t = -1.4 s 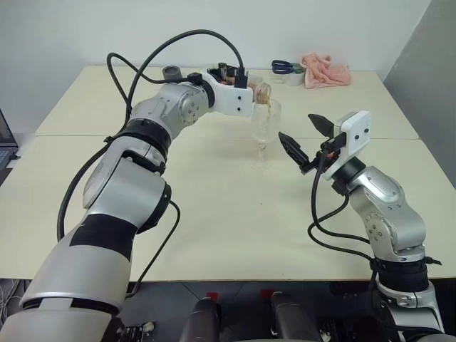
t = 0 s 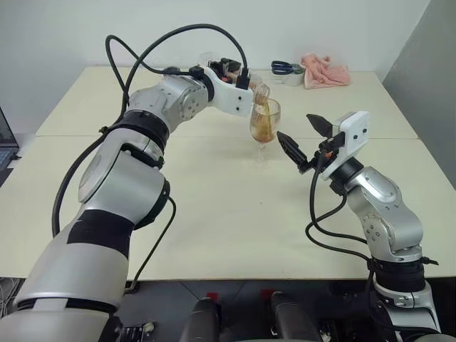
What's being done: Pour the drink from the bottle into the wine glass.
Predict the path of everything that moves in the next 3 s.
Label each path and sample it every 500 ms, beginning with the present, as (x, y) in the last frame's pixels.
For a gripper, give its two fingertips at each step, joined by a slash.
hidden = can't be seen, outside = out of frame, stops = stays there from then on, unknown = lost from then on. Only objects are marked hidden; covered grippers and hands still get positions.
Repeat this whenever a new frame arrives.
clear plastic drink bottle: (233, 76) (236, 73) (239, 74) (209, 72) (181, 112) (175, 132) (172, 137)
left gripper: (240, 65)/(231, 85) (235, 61)/(233, 84) (227, 62)/(234, 86) (196, 71)/(217, 78) (169, 113)/(194, 111) (161, 135)/(189, 133) (156, 145)/(190, 144)
right gripper: (277, 131)/(306, 115) (276, 130)/(306, 114) (276, 130)/(306, 113) (260, 164)/(282, 137) (254, 193)/(268, 160) (252, 200)/(266, 168) (255, 204)/(269, 172)

